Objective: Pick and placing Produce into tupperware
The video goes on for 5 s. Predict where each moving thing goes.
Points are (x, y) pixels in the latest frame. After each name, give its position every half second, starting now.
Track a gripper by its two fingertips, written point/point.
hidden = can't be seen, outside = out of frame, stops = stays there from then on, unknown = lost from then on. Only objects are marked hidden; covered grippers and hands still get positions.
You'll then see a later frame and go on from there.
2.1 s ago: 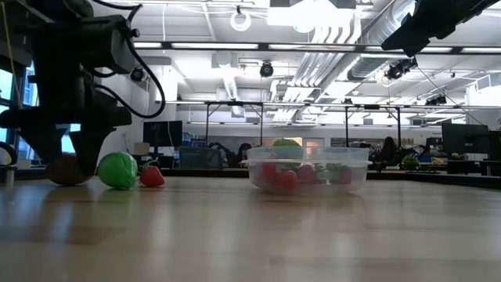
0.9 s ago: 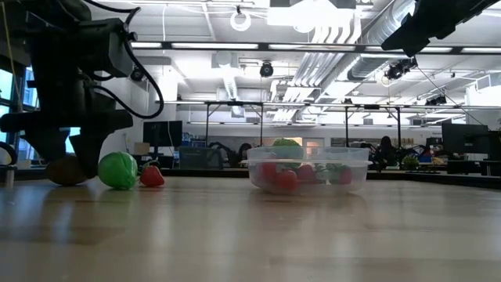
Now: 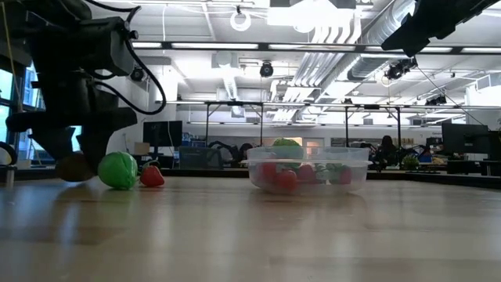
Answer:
brown kiwi: (76, 167) (128, 129) (212, 86) (283, 109) (325, 131) (326, 150) (325, 162) (323, 166) stops
robot's left gripper: (76, 171)/(99, 173) (128, 135)/(147, 132) (214, 92)/(229, 83) (301, 108)/(319, 101) (330, 134)/(349, 131) (325, 140)/(342, 139) (325, 139)/(342, 140) (293, 120)/(302, 117) (170, 97)/(168, 96) (127, 134)/(122, 131) (127, 147)/(118, 145)

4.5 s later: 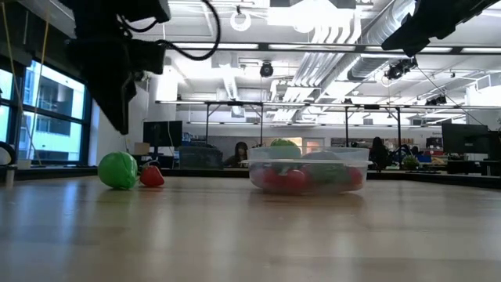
green toy cabbage: (117, 170) (117, 170) (117, 170) (117, 170) (117, 170) (117, 170) (117, 170) (117, 170) (144, 139) (196, 89) (264, 99)
robot's left gripper: (127, 134)/(122, 131) (127, 147)/(118, 145) (130, 158)/(116, 159) (134, 165)/(106, 169) (135, 170)/(94, 177) (138, 176)/(95, 185) (137, 176)/(107, 183) (134, 177)/(110, 182) (137, 172)/(115, 177) (209, 83)/(204, 85) (283, 100)/(280, 104)

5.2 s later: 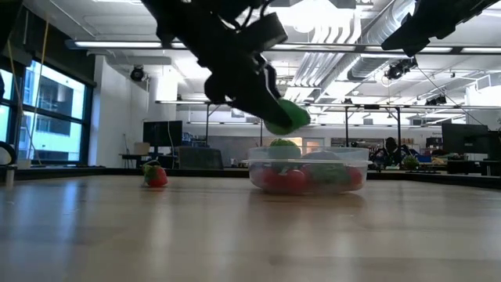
green toy cabbage: (287, 118) (288, 129) (288, 141) (272, 156) stops
robot's left gripper: (293, 119)/(290, 125) (295, 131)/(292, 138) (294, 142)/(291, 150) (287, 134)/(280, 145) (228, 112)/(221, 116) (173, 147)/(177, 151) (158, 167)/(164, 169) (154, 178)/(159, 181) (157, 177)/(161, 179) (152, 182)/(156, 185) (155, 184)/(158, 186)

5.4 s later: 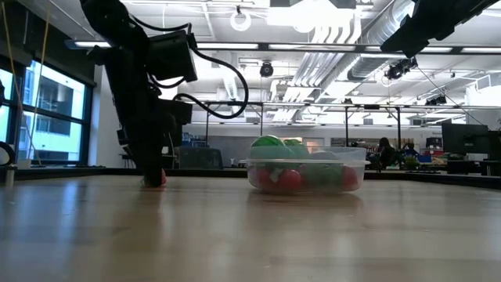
red strawberry: (154, 176) (219, 113) (260, 121) (264, 130) (264, 151) hidden hidden hidden hidden hidden hidden
robot's left gripper: (156, 184)/(159, 186) (223, 117)/(226, 114) (269, 126)/(271, 125) (267, 142)/(269, 141) (267, 142)/(270, 141) (268, 97)/(270, 93) (198, 9)/(195, 4) (162, 3)/outside (137, 4)/(137, 4) (117, 3)/(116, 3) (121, 6)/(121, 6)

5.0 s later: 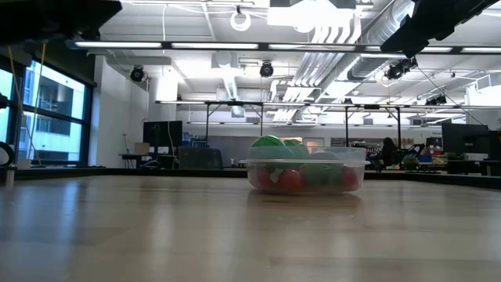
robot's left gripper: (121, 6)/(121, 6) (127, 28)/(127, 28) stops
robot's right gripper: (384, 49)/(382, 50) (384, 49)/(382, 50) (384, 49)/(382, 50) (382, 47)/(381, 48) outside outside outside (412, 1)/(412, 1) (397, 56)/(397, 56) (398, 74)/(398, 74) (398, 74)/(398, 74)

